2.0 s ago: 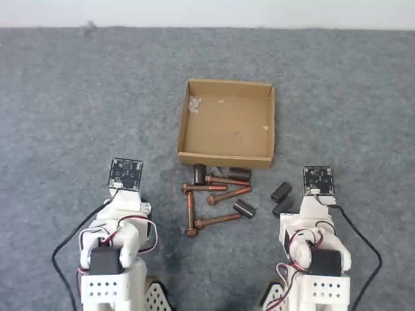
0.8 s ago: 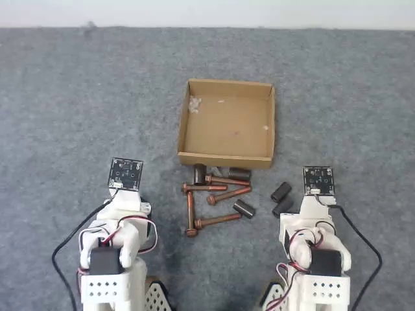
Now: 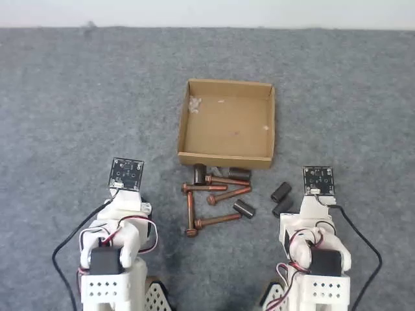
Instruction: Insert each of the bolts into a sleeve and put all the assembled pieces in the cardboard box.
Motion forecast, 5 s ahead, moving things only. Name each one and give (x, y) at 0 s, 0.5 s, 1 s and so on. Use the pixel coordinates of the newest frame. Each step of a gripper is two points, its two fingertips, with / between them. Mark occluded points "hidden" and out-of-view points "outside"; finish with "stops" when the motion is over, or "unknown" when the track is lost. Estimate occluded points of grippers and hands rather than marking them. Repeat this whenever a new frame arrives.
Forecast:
copper bolt: (204, 188) (204, 188) (204, 188) (204, 188) (204, 188) (204, 188) (204, 188) (204, 188) (204, 188) (192, 181) (191, 181)
left gripper: (136, 201)/(140, 202) (132, 189)/(137, 190) (137, 178)/(142, 179) (129, 163)/(134, 163) (141, 156)/(148, 157) (190, 183)/(202, 188) (184, 183)/(198, 186) (181, 187)/(196, 190) (182, 193)/(196, 196) (161, 175)/(177, 175) (159, 174)/(174, 175)
right gripper: (298, 215)/(302, 215) (302, 206)/(307, 207) (296, 207)/(300, 207) (290, 205)/(294, 203) (290, 205)/(294, 203) (289, 205)/(294, 203) (289, 205)/(293, 203) (289, 205)/(293, 203) (289, 205)/(293, 203) (289, 205)/(293, 203) (297, 203)/(302, 202)

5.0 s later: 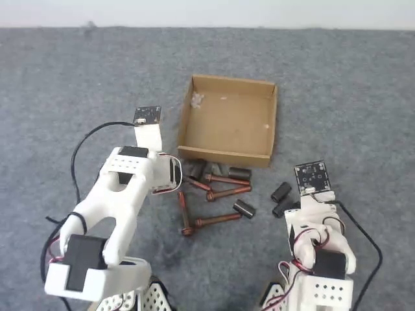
copper bolt: (191, 181) (191, 181) (191, 181) (191, 181) (191, 181) (191, 181) (191, 181) (191, 181) (189, 178) (184, 176) (176, 179)
copper bolt: (185, 214) (185, 214) (185, 214) (185, 214) (185, 214) (185, 214) (185, 214) (185, 214) (185, 214) (185, 214) (175, 220)
left gripper: (159, 174)/(174, 175) (157, 174)/(173, 174) (156, 174)/(171, 175) (156, 174)/(171, 176) (156, 174)/(171, 176) (156, 174)/(171, 176) (169, 175)/(186, 176) (176, 178)/(193, 176) (178, 173)/(193, 170) (178, 172)/(187, 170) (172, 174)/(180, 174)
right gripper: (297, 203)/(302, 202) (291, 191)/(300, 190) (284, 192)/(301, 192) (278, 193)/(299, 192) (272, 193)/(292, 190) (270, 194)/(285, 191) (270, 194)/(283, 192) stops

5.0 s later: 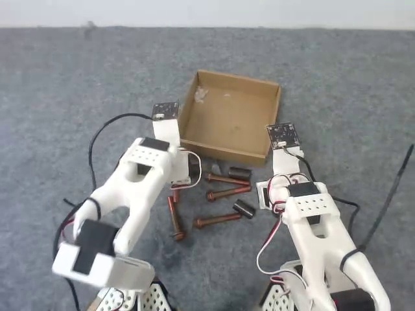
copper bolt: (176, 179) (173, 178) (173, 172) (162, 170) (155, 168) stops
black sleeve: hidden hidden (272, 185) (271, 173) (270, 150) (266, 112) (262, 113) (254, 130) (236, 147) (215, 164) (205, 173)
black sleeve: (192, 170) (188, 169) (188, 169) (175, 165) (167, 162) stops
left gripper: (172, 174)/(180, 174) (169, 172)/(177, 172) (169, 168)/(177, 168) (158, 167)/(166, 168) (151, 165)/(159, 166) stops
right gripper: (268, 193)/(281, 191) (268, 193)/(281, 191) (267, 187)/(279, 185) (266, 175)/(278, 173) (264, 152)/(276, 150) (259, 115)/(272, 111) (255, 115)/(269, 111) (247, 134)/(260, 130) (229, 151)/(242, 146) (209, 169)/(221, 162) (200, 177)/(211, 170)

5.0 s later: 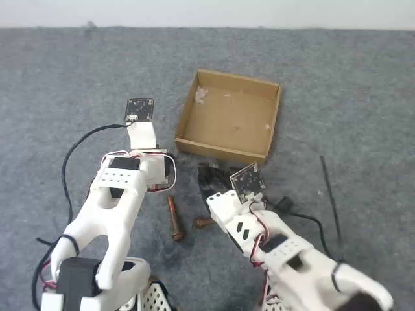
copper bolt: (154, 168) (154, 168) (154, 168) (154, 167) (155, 164) (163, 147) (164, 134) (173, 136) (185, 141) (191, 142) (189, 140)
black sleeve: (205, 173) (206, 176) (205, 174) (205, 164) (206, 160) (204, 168) (203, 170) stops
left gripper: (150, 165)/(158, 165) (150, 165)/(158, 165) (150, 165)/(158, 165) (150, 164)/(158, 164) (151, 161)/(159, 161) (160, 145)/(167, 146) (160, 133)/(169, 133) (169, 135)/(178, 135) (181, 140)/(190, 140) (188, 141)/(196, 142) (185, 139)/(194, 139)
right gripper: (200, 177)/(211, 170) (201, 180)/(212, 173) (200, 178)/(212, 171) (200, 169)/(212, 161) (201, 164)/(214, 157) (199, 172)/(211, 166) (198, 174)/(210, 168) stops

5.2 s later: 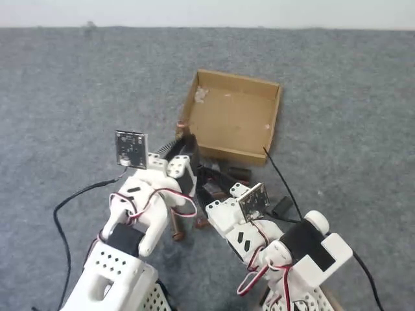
copper bolt: (185, 139) (189, 137) (193, 137) (195, 142) (197, 149) (203, 165) (208, 169) (209, 168) (223, 156) (236, 140) (247, 134)
black sleeve: (200, 174) (200, 174) (201, 174) (202, 173) (203, 172) (204, 170) (208, 168) (209, 166) (223, 154) (236, 138) (247, 130)
left gripper: (182, 137)/(191, 135) (185, 135)/(194, 135) (189, 136)/(197, 136) (191, 142)/(199, 142) (193, 149)/(201, 150) (193, 157)/(214, 162) (180, 153)/(211, 158) (155, 142)/(177, 142) (137, 148)/(147, 148) (133, 151)/(137, 152) (134, 150)/(137, 151)
right gripper: (195, 178)/(207, 170) (195, 178)/(207, 171) (195, 178)/(207, 171) (196, 177)/(208, 170) (198, 176)/(209, 169) (199, 174)/(211, 168) (202, 172)/(215, 165) (204, 171)/(216, 164) (218, 158)/(230, 153) (230, 143)/(243, 139) (240, 136)/(253, 132)

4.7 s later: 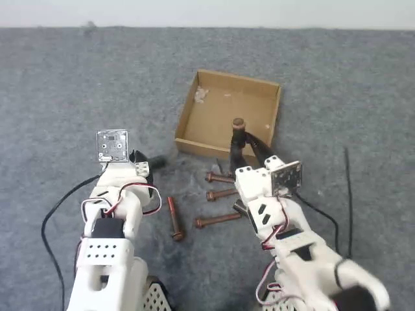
copper bolt: (239, 135) (251, 133) (264, 125) (264, 118) (260, 125) (259, 130) stops
black sleeve: (239, 133) (251, 128) (264, 119) (263, 111) (258, 118) (257, 124) stops
right gripper: (233, 138)/(246, 134) (244, 135)/(257, 131) (257, 124)/(270, 121) (257, 115)/(270, 113) (253, 121)/(266, 119) (251, 125)/(267, 123) (255, 124)/(272, 121) (268, 155)/(282, 147) (277, 196)/(284, 181) (279, 210)/(282, 193) (282, 212)/(283, 195)

